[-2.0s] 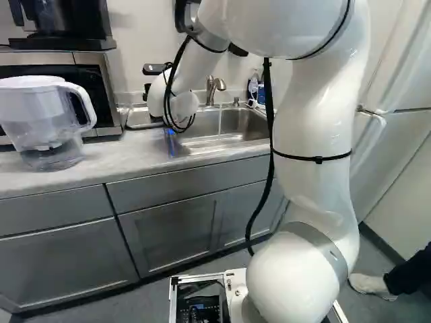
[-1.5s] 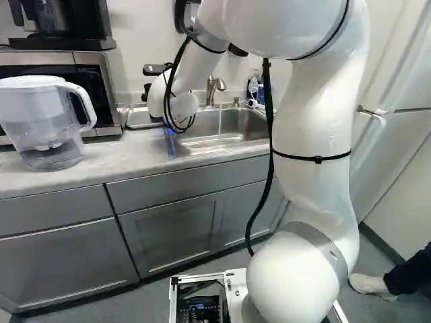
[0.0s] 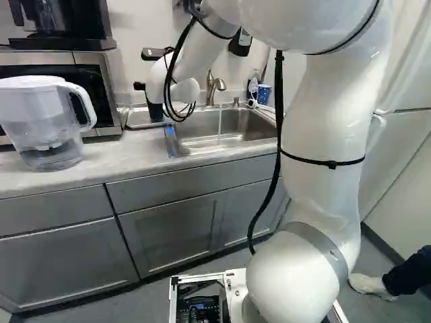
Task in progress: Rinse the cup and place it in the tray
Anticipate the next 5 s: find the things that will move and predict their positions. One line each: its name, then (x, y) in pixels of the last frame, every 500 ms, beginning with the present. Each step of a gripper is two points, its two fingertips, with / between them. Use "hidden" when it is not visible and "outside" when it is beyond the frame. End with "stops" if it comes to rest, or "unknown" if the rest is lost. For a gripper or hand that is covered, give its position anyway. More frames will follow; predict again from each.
robot gripper: (142, 92)/(173, 94) (141, 87)/(173, 88) (142, 81)/(173, 83) (147, 74)/(178, 77) (154, 67)/(185, 70) (163, 61)/(194, 63) (172, 54)/(202, 56) (179, 46)/(209, 49) (185, 46)/(215, 49) (186, 50)/(215, 52) (186, 53)/(214, 56)

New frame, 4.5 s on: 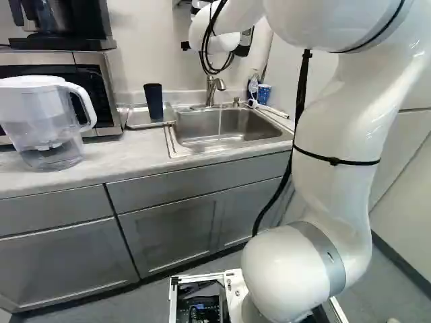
robot gripper: (186, 50)/(215, 52) (186, 53)/(214, 56) (187, 56)/(214, 59) (186, 57)/(214, 60) (186, 58)/(213, 61) (185, 59)/(213, 62) (185, 60)/(213, 63) (185, 61)/(214, 64) (185, 63)/(214, 65) (185, 65)/(214, 67) (188, 66)/(217, 69)

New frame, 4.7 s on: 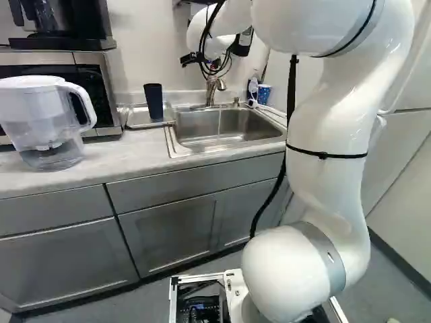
robot gripper: (185, 65)/(214, 68) (189, 66)/(218, 69) (193, 67)/(223, 70) (198, 69)/(227, 72) (202, 72)/(233, 76) (205, 80)/(237, 84) (209, 90)/(242, 93) (213, 102)/(246, 103) (213, 103)/(246, 104) (211, 99)/(245, 101) (210, 88)/(243, 92)

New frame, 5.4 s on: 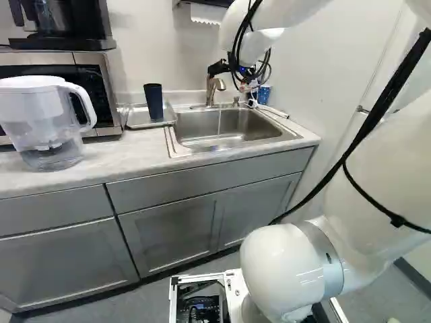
robot gripper: (210, 79)/(242, 85) (210, 67)/(241, 71) (205, 57)/(235, 62) (199, 54)/(228, 57) (192, 53)/(221, 57) (187, 54)/(215, 57) (186, 57)/(214, 60) (185, 61)/(214, 64) (185, 63)/(214, 66) stops

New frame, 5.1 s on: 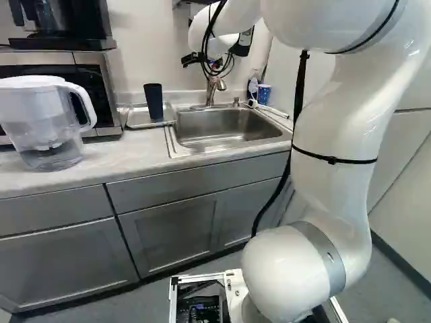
dark blue cup: (154, 102) (154, 102) (154, 102) (154, 102) (154, 102) (154, 102) (154, 102) (154, 102) (154, 102) (156, 101) (166, 97)
robot gripper: (186, 66)/(215, 69) (193, 67)/(222, 70) (200, 71)/(231, 75) (204, 84)/(237, 87) (208, 97)/(240, 98) (209, 103)/(240, 103) stops

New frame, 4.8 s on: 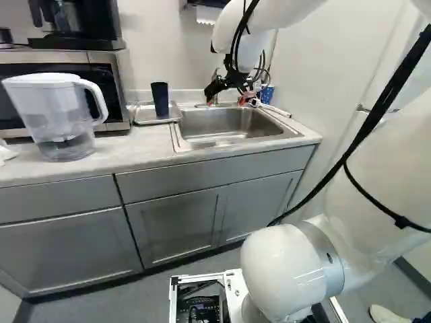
dark blue cup: (160, 99) (175, 95) (182, 92) (184, 91) (186, 89) (188, 87) stops
robot gripper: (209, 104)/(240, 104) (209, 104)/(240, 104) (209, 104)/(240, 104) (209, 104)/(240, 104) (209, 104)/(240, 104) (209, 104)/(240, 104) (209, 104)/(240, 104) (209, 104)/(240, 104) (209, 107)/(241, 106) (209, 112)/(242, 112) (211, 120)/(244, 122)

